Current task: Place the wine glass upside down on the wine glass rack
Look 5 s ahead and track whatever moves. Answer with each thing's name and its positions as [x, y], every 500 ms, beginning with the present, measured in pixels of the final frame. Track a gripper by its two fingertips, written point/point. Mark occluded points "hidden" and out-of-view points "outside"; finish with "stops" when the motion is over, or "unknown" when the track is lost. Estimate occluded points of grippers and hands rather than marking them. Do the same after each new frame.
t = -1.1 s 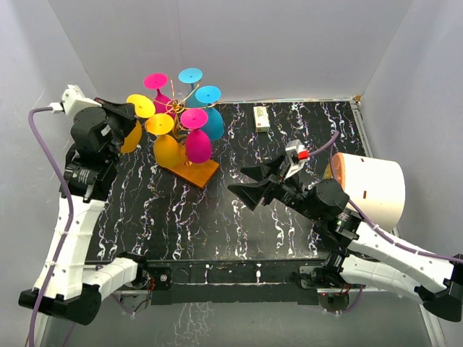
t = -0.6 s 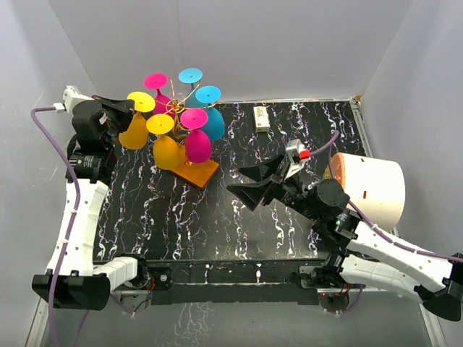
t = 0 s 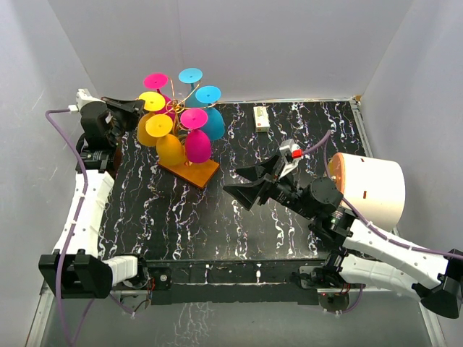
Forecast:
yellow wine glass: [149, 121] [144, 119] [141, 119] [134, 117] [135, 121] [140, 124] [146, 123] [146, 123] [143, 143] stops
robot's left gripper: [142, 101]/[142, 100] [136, 99]/[136, 99] [133, 100]/[133, 99] [126, 98]/[126, 97] [125, 101]/[126, 101] [129, 107]/[129, 106] [132, 121]/[135, 111] [127, 128]/[141, 111] [130, 141]/[157, 133] [107, 156]/[136, 144] [92, 164]/[122, 154]
robot's right gripper: [224, 185]/[236, 169] [223, 185]/[234, 170] [222, 185]/[234, 170] [222, 185]/[234, 170] [224, 183]/[236, 168] [223, 183]/[235, 168] [222, 183]/[235, 168] [224, 179]/[237, 166] [234, 167]/[254, 167] [247, 162]/[268, 165] [269, 159]/[295, 161]

